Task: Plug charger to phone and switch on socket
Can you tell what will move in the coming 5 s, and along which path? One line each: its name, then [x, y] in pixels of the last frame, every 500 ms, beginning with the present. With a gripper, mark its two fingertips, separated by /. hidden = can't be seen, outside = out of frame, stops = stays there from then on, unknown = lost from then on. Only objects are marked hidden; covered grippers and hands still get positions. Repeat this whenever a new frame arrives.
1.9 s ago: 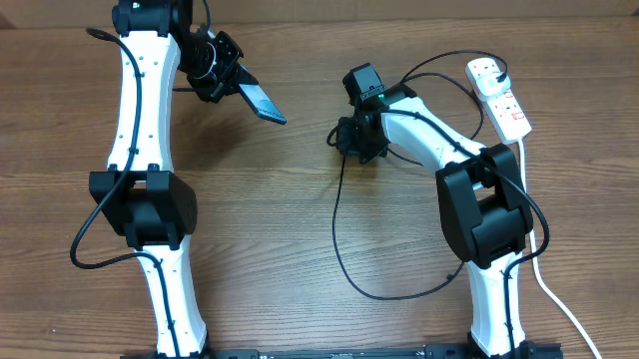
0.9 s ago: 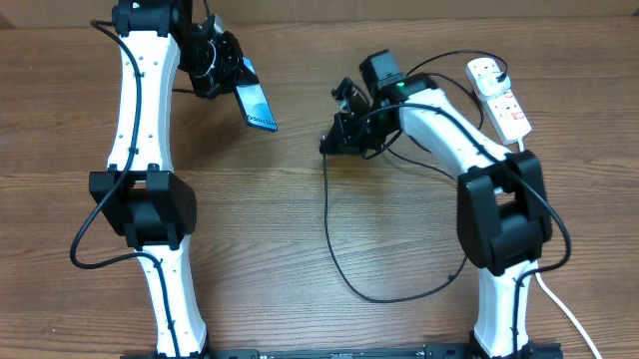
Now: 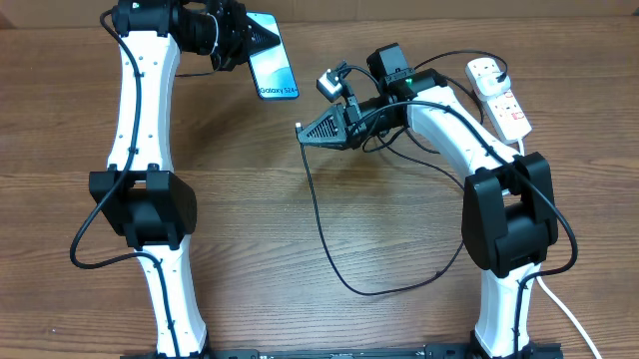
black charger cable plug: [300, 135] [295, 120] [293, 114] [292, 110] [292, 109] [292, 108] [291, 107] [288, 107] stops
robot's left gripper: [276, 42]/[276, 42] [281, 40]/[281, 39] [282, 33]/[282, 33] [285, 31]/[285, 30] [292, 31]/[292, 31] [295, 48]/[295, 48] [292, 43]/[292, 42] stops
robot's right gripper: [301, 141]/[301, 141] [296, 125]/[296, 125] [295, 122]/[295, 122] [294, 117]/[294, 117] [293, 115]/[293, 115] [293, 115]/[293, 115] [293, 115]/[293, 115] [290, 112]/[290, 112] [282, 118]/[282, 118] [284, 116]/[284, 116] [288, 113]/[288, 113]

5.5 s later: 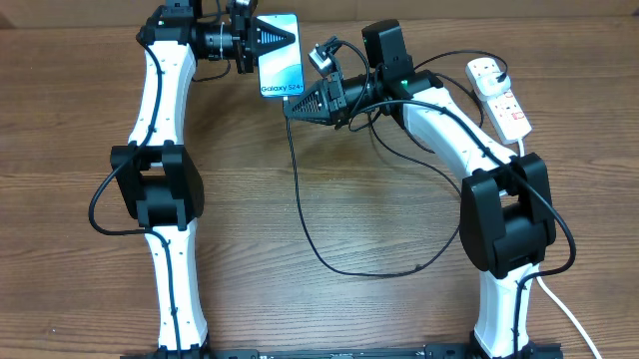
blue-screen Galaxy phone: [280, 56] [280, 56] [283, 56] [283, 56] [282, 54] [280, 52] [281, 51] [287, 55] [290, 63] [284, 105] [277, 136]
black charger cable plug: [287, 109] [287, 109] [287, 109] [287, 108] [287, 106] [287, 101] [288, 100] [294, 104] [296, 110] [283, 148] [272, 176]
robot's left gripper: [293, 40]/[293, 40] [295, 40]/[295, 39] [297, 40]/[297, 40] [297, 39]/[297, 39] [296, 39]/[296, 39] [294, 38]/[294, 38] [294, 38]/[294, 38] [303, 41]/[303, 41] [303, 47]/[303, 47] [293, 107]/[293, 107] [286, 130]/[286, 130]
robot's right gripper: [288, 114]/[288, 114] [288, 114]/[288, 114] [288, 114]/[288, 114] [288, 113]/[288, 113] [288, 111]/[288, 111] [288, 104]/[288, 104] [288, 103]/[288, 103] [298, 90]/[301, 96] [339, 68]/[342, 79] [331, 104]/[345, 116] [345, 126]/[367, 134]

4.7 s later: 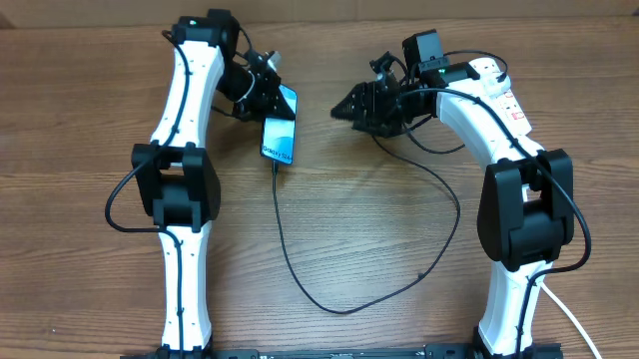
blue-screen Galaxy phone: [280, 125] [275, 144] [276, 143] [277, 143] [278, 143] [288, 145] stops
black charger cable plug: [275, 168] [271, 182] [273, 181] [275, 181] [277, 181] [284, 185] stops
robot's left gripper: [290, 117]/[290, 117] [285, 137]/[285, 137] [281, 134]/[281, 134] [278, 135]/[282, 134] [278, 136]/[283, 134] [274, 137]/[284, 134] [273, 137]/[280, 134] [230, 86]/[240, 81] [178, 44]/[219, 35] [154, 48]/[213, 32] [136, 50]/[198, 34]
robot's right gripper: [336, 117]/[355, 127] [345, 127]/[368, 134] [344, 128]/[369, 135] [344, 128]/[370, 134] [344, 128]/[370, 134] [344, 128]/[370, 135] [346, 130]/[369, 136] [358, 105]/[386, 108] [462, 80]/[498, 97] [538, 81]/[581, 110] [542, 68]/[582, 97]

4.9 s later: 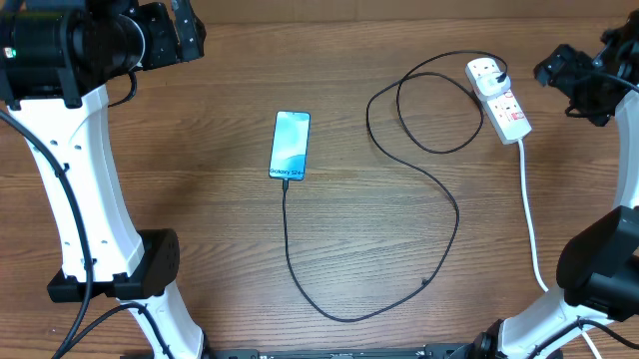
robot's right gripper: [539, 70]/[579, 99] [528, 82]/[565, 110] [523, 87]/[557, 114] [519, 90]/[553, 116] [514, 95]/[548, 119] [512, 95]/[547, 118] [513, 93]/[547, 116] [513, 91]/[548, 115] [512, 93]/[546, 116] [511, 95]/[545, 118] [507, 96]/[541, 119]

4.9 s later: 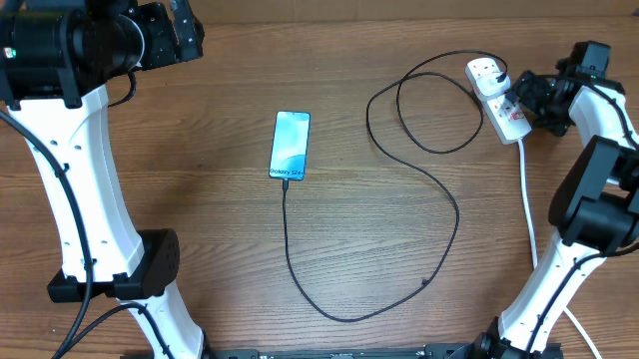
robot's right gripper: [508, 95]/[542, 118] [506, 98]/[540, 121] [537, 75]/[571, 95] [561, 35]/[589, 49] [491, 6]/[533, 14] [446, 115]/[503, 123] [433, 162]/[485, 170] [440, 125]/[494, 129] [465, 96]/[534, 82] [452, 177]/[512, 162] [444, 199]/[500, 185]

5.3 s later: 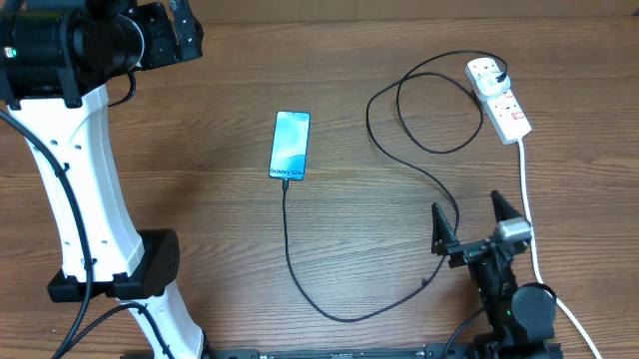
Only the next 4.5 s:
robot's left gripper: [134, 50]/[196, 34] [134, 50]/[196, 34] [134, 50]/[196, 34] [144, 113]/[205, 96] [134, 210]/[199, 194] [145, 203]/[204, 192] [148, 185]/[207, 181] [159, 205]/[215, 203] [165, 211]/[219, 210] [165, 211]/[219, 210]

